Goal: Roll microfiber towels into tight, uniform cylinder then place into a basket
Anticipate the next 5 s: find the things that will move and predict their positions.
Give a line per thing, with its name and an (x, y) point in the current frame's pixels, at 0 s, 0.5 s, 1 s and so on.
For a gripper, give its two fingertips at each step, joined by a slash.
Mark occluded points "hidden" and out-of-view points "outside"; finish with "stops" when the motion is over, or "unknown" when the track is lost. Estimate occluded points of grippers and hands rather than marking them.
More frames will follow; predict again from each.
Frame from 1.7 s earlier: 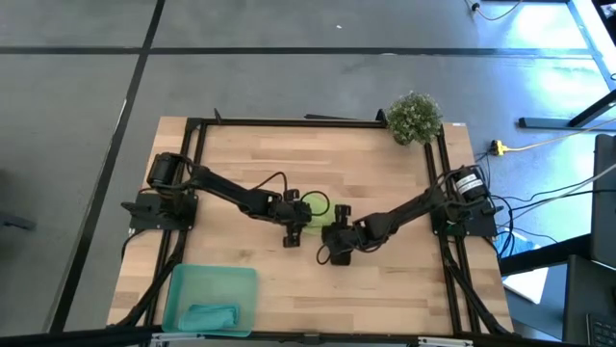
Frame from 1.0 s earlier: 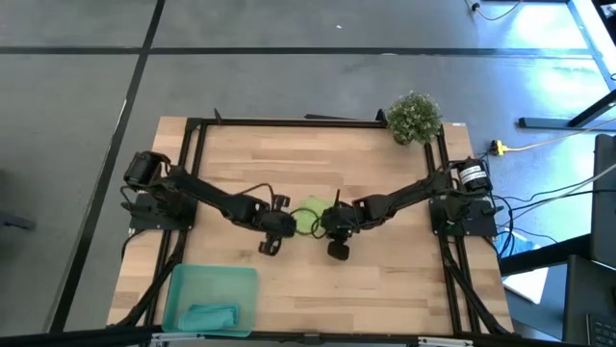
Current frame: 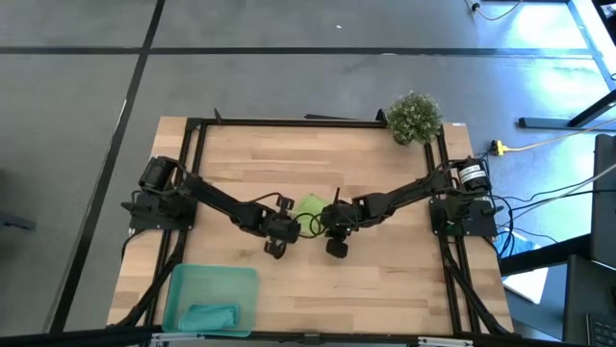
robot's left gripper: (291, 225)/(291, 225) (291, 226)/(291, 226) (294, 219)/(294, 219) (306, 210)/(306, 210) (314, 198)/(314, 198) (293, 215)/(293, 215) (291, 230)/(291, 230) stops
robot's right gripper: (326, 236)/(326, 235) (327, 235)/(327, 235) (328, 235)/(328, 235) (328, 235)/(328, 235) (327, 235)/(327, 235) (328, 239)/(328, 239) (328, 240)/(328, 239) (328, 245)/(329, 240) (328, 225)/(330, 219) (330, 228)/(331, 222) (334, 240)/(335, 234)

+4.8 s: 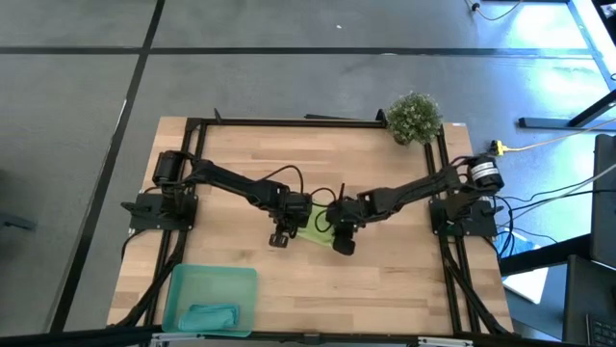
robot's left gripper: (293, 230)/(293, 230) (294, 229)/(294, 229) (294, 229)/(294, 229) (293, 228)/(293, 228) (292, 225)/(291, 227) (290, 224)/(288, 229) (309, 216)/(307, 221) (313, 231)/(311, 236) stops
robot's right gripper: (333, 235)/(334, 229) (340, 236)/(341, 232) (335, 219)/(336, 216) (328, 236)/(328, 234) (328, 235)/(328, 235) (328, 235)/(328, 235) (329, 236)/(329, 235) (328, 236)/(329, 235) (329, 235)/(329, 235) (335, 232)/(335, 232) (330, 243)/(330, 243)

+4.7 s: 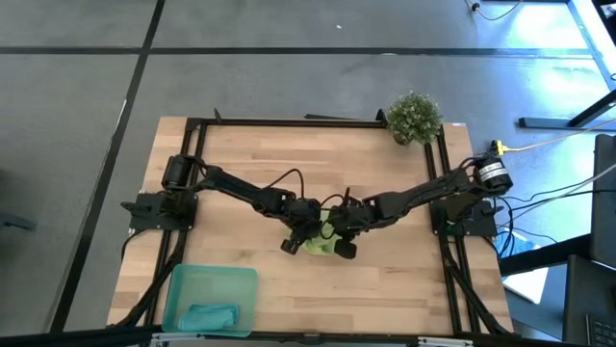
robot's left gripper: (313, 235)/(311, 239) (314, 233)/(311, 238) (314, 233)/(311, 238) (314, 232)/(311, 237) (313, 232)/(311, 237) (313, 232)/(310, 237) (312, 232)/(310, 237) (303, 228)/(301, 233) (299, 233)/(297, 238) (297, 236)/(296, 239) (298, 231)/(298, 231)
robot's right gripper: (334, 234)/(334, 233) (328, 248)/(328, 248) (327, 251)/(328, 247) (330, 260)/(330, 251) (317, 262)/(315, 252) (314, 253)/(313, 242) (325, 251)/(325, 241) stops

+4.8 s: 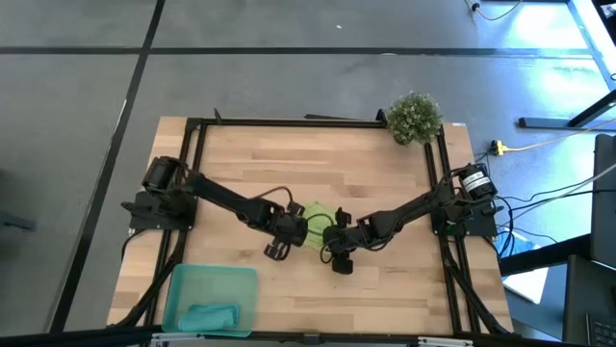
robot's left gripper: (296, 235)/(296, 235) (306, 228)/(306, 228) (302, 231)/(302, 231) (316, 218)/(316, 218) (322, 211)/(322, 211) (316, 213)/(316, 213) (296, 239)/(296, 239) (308, 244)/(308, 244) (318, 227)/(318, 227) stops
robot's right gripper: (327, 251)/(327, 241) (327, 251)/(327, 241) (327, 250)/(327, 241) (327, 251)/(327, 241) (327, 251)/(327, 241) (328, 252)/(328, 242) (333, 257)/(332, 247) (336, 261)/(334, 251) (337, 261)/(335, 251) (336, 261)/(334, 251) (333, 252)/(333, 249)

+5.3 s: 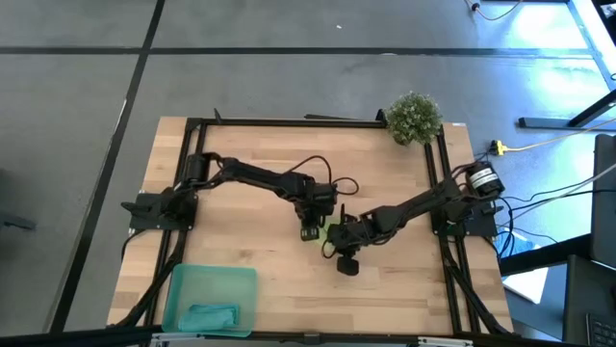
robot's right gripper: (335, 253)/(335, 253) (338, 249)/(338, 248) (339, 235)/(339, 234) (340, 228)/(340, 227) (340, 230)/(341, 229) (338, 234)/(340, 226) (346, 231)/(348, 222) (350, 232)/(352, 221) (333, 245)/(333, 233) stops

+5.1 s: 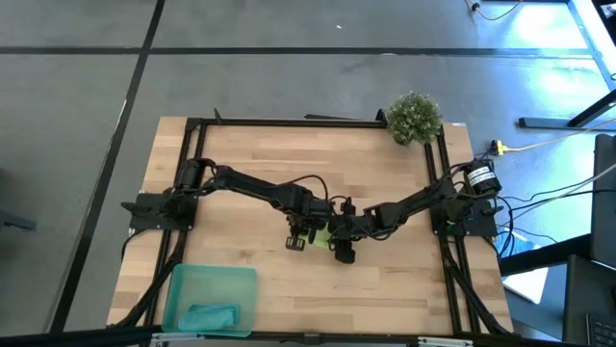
robot's left gripper: (305, 230)/(304, 231) (304, 220)/(303, 225) (300, 216)/(299, 221) (292, 219)/(291, 226) (292, 229)/(291, 235) (290, 235)/(290, 241) (296, 228)/(296, 234) (290, 232)/(290, 240) (292, 223)/(290, 245) (304, 218)/(300, 243) (307, 220)/(302, 243)

